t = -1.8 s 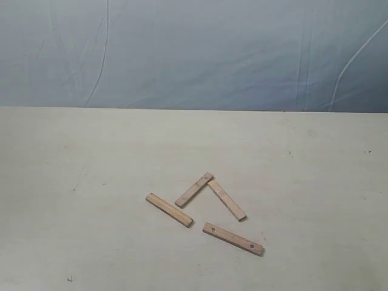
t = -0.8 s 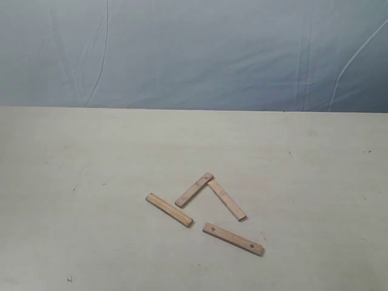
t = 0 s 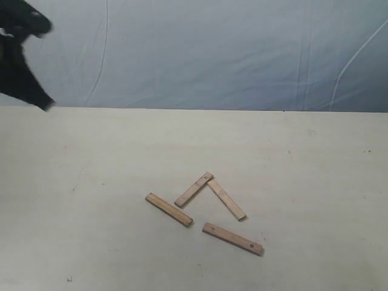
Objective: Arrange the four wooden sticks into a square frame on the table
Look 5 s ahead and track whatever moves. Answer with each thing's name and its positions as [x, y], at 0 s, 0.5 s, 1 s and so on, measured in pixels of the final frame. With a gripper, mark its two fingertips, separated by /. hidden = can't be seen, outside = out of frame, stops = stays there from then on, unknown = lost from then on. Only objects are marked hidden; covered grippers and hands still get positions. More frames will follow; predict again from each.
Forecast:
plain golden wooden stick: [169, 210] [169, 210] [169, 210] [169, 210] [169, 210] [167, 212] [170, 188] [160, 169] [155, 157] [168, 169] [169, 176]
wooden stick with two dark dots: [194, 190] [194, 190] [194, 190] [194, 190] [194, 190] [194, 190] [194, 190] [169, 159] [145, 128] hidden [156, 164]
robot's left gripper: [28, 86]/[28, 86] [148, 182]/[143, 193] [168, 183]/[154, 210] [165, 189]/[153, 208] [165, 196]/[154, 213] [162, 201]/[154, 210] [168, 172]/[159, 180] [163, 169]/[157, 178] [141, 162]/[153, 165] [159, 186]/[171, 187] [151, 179]/[178, 180]

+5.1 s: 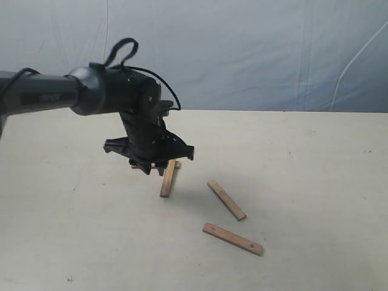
plain pale wooden stick: [227, 200] [227, 200] [227, 200] [227, 200] [227, 200] [227, 200] [227, 200] [227, 200] [210, 189] [169, 162] [133, 170]
robot's left gripper: [149, 170]/[162, 172] [86, 134]/[87, 134] outside outside outside stops
robot's right gripper: outside outside outside outside outside [370, 93]/[370, 93] [246, 192]/[265, 182] [221, 205]/[240, 193] [221, 204]/[230, 200] [170, 159]/[182, 158] [126, 167]/[138, 168]

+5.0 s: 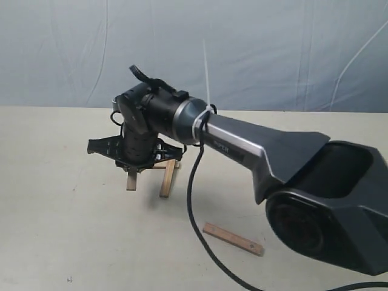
plain golden wooden stick: [169, 176] [169, 176] [169, 177] [169, 177] [169, 177] [174, 171] [204, 156] [245, 207] [252, 199] [224, 181] [207, 182]
wooden stick with two dark dots: [156, 164] hidden hidden hidden hidden [160, 159] [185, 143] [230, 186] [233, 180] [204, 168] [189, 171]
plain pale wooden stick: [133, 170] [139, 178] [136, 178] [136, 178] [136, 178] [141, 172] [167, 156] [205, 194] [210, 192] [186, 181] [171, 182]
wooden stick with two dark dots: [233, 239] [233, 239] [233, 239] [233, 239] [233, 239] [233, 239] [233, 238] [234, 234] [229, 211] [205, 197] [189, 197]
robot's right gripper: [126, 167]/[138, 168] [132, 175]/[143, 176] [130, 177]/[141, 178] [124, 170]/[150, 171] [165, 153]/[187, 150] [167, 181]/[178, 180] [203, 149]/[215, 148] [251, 222]/[264, 227] [245, 215]/[258, 218] [213, 186]/[224, 186] [199, 189]/[210, 189]

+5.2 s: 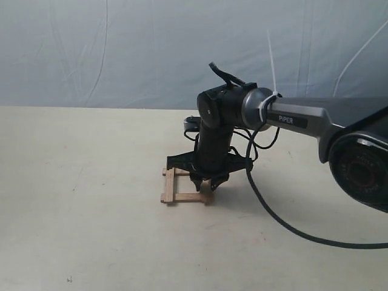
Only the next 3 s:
robot's right gripper: [196, 189]/[213, 190] [269, 166]/[269, 166] outside outside outside outside outside

